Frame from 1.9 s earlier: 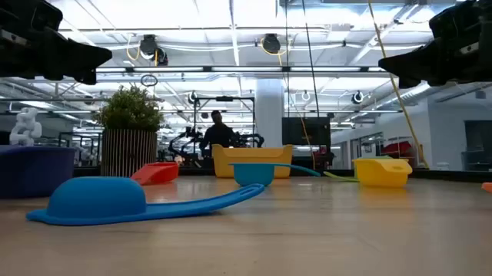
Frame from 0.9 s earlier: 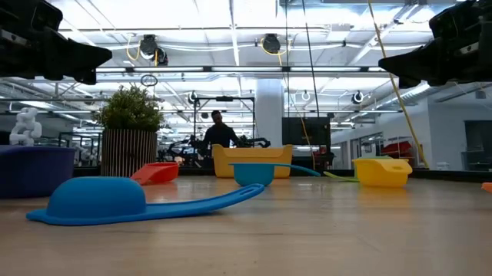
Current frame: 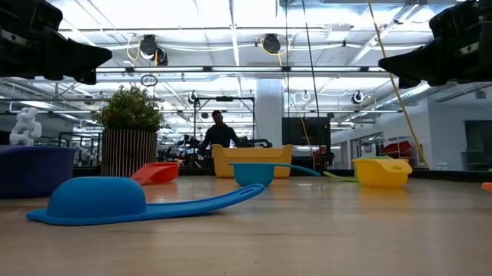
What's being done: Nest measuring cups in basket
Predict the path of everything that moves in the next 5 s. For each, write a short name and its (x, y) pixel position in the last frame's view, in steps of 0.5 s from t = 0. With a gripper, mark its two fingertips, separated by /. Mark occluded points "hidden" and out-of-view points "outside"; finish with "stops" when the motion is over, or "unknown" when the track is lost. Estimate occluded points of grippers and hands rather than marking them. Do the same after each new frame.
robot's left gripper: (111, 54)/(109, 53) (111, 54)/(109, 53) (111, 54)/(109, 53) (111, 51)/(109, 50) (113, 26)/(112, 24) outside outside outside outside outside outside
robot's right gripper: (380, 73)/(380, 73) (380, 73)/(380, 73) (380, 73)/(380, 73) (380, 73)/(380, 73) (380, 73)/(380, 73) (380, 73)/(380, 73) (380, 73)/(380, 73) (380, 73)/(380, 73) (381, 35)/(381, 35) (372, 1)/(372, 1) outside

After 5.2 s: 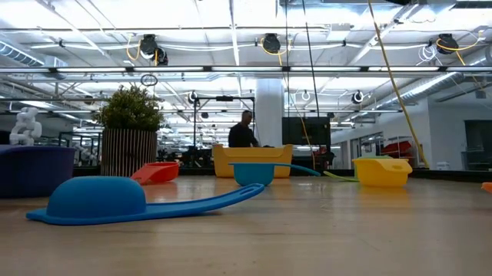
orange measuring cup: (487, 187) (487, 187) (487, 187) (487, 187) (487, 187) (487, 187) (487, 187) (486, 189) (478, 196) stops
robot's left gripper: outside outside outside outside (440, 7)/(437, 6) (442, 59)/(442, 65) (461, 124)/(455, 156) (477, 139)/(464, 179) (477, 154)/(446, 196) (466, 164)/(434, 200) (458, 187)/(434, 207)

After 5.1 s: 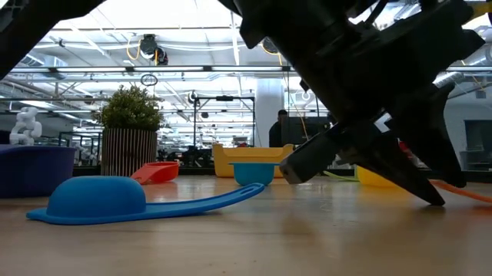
orange measuring cup: (478, 196) (483, 192) (478, 121) (472, 67) (467, 66) (452, 41) (362, 48) (311, 80) (301, 119) (301, 138) (308, 133)
robot's left gripper: (458, 192)/(438, 209) (459, 203)/(457, 205) (459, 107)/(459, 107) (466, 12)/(466, 11) outside outside outside (255, 33)/(255, 32) (255, 67)/(255, 67) (257, 86)/(257, 85) (259, 76)/(259, 75)
robot's right gripper: outside outside outside outside outside outside outside outside outside outside (376, 3)/(376, 3)

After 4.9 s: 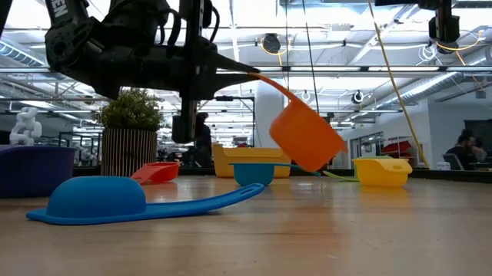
orange measuring cup: (304, 131) (324, 140) (345, 152) (336, 163) (333, 166) stops
robot's left gripper: (259, 75)/(259, 74) (278, 81)/(278, 80) (290, 100)/(290, 98) (268, 158)/(276, 141) (260, 162)/(275, 129) (252, 169)/(273, 122) (221, 114)/(235, 72) (215, 94)/(227, 63) (226, 81)/(239, 53) stops
robot's right gripper: (376, 2)/(376, 2) (376, 4)/(376, 4) (378, 2)/(378, 2) (379, 0)/(379, 0) outside/(361, 4) (334, 26)/(337, 31) (316, 60)/(324, 71) (309, 84)/(316, 95) (323, 130)/(321, 132) (327, 157)/(319, 159) (333, 173)/(323, 174)

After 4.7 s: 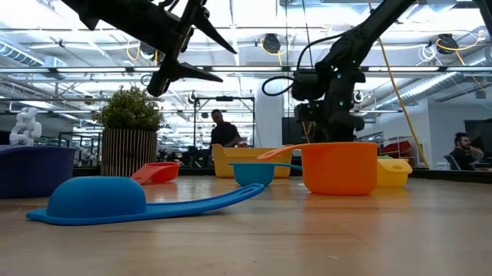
green measuring cup: (369, 170) (369, 170) (369, 170) (375, 167) (384, 158) (387, 136) (379, 100) (361, 67) hidden hidden hidden
robot's left gripper: (225, 80)/(238, 54) (225, 78)/(238, 51) (224, 74)/(237, 46) (224, 73)/(237, 44) (224, 73)/(237, 44) (232, 58)/(243, 27) (240, 40)/(247, 7) (248, 22)/outside outside outside outside
robot's right gripper: (329, 163)/(320, 165) (334, 174)/(324, 175) (355, 192)/(347, 190) (347, 181)/(344, 180) (348, 161)/(345, 161) (340, 128)/(339, 131) (326, 74)/(325, 85) (309, 28)/(306, 43) outside/(292, 2) outside outside

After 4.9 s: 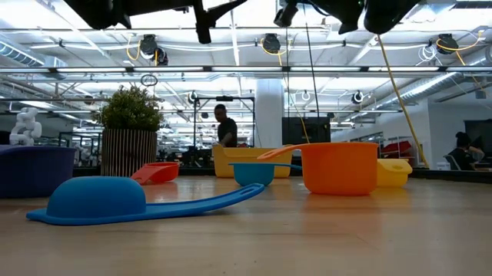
green measuring cup: hidden hidden hidden hidden hidden hidden (255, 8) (250, 9) (246, 11) stops
robot's left gripper: outside outside outside outside outside outside (242, 0)/outside outside outside outside outside
robot's right gripper: outside outside outside outside outside outside/(269, 5) outside/(287, 10) outside/(279, 15) outside/(261, 21) (263, 8)/(263, 18) (264, 9)/(264, 9)

